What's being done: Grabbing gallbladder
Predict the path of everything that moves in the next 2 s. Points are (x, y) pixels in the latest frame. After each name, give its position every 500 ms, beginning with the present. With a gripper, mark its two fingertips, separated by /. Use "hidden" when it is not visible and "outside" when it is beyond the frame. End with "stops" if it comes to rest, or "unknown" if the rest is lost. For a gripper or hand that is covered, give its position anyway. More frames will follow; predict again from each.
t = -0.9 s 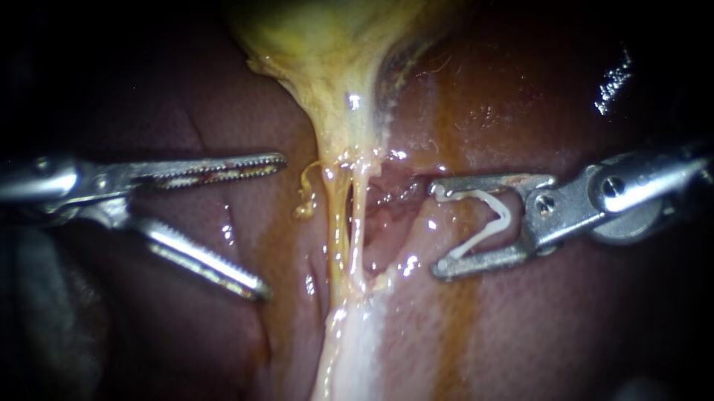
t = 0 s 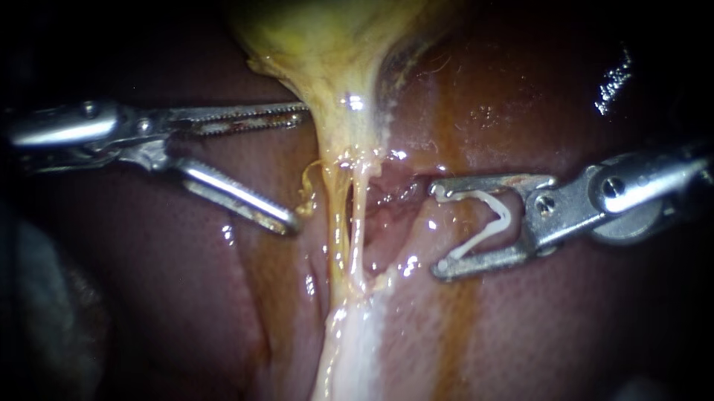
left gripper: (311, 110)/(298, 229) (330, 142)/(326, 194) (321, 143)/(319, 166) (292, 124)/(289, 144) (274, 113)/(271, 130)

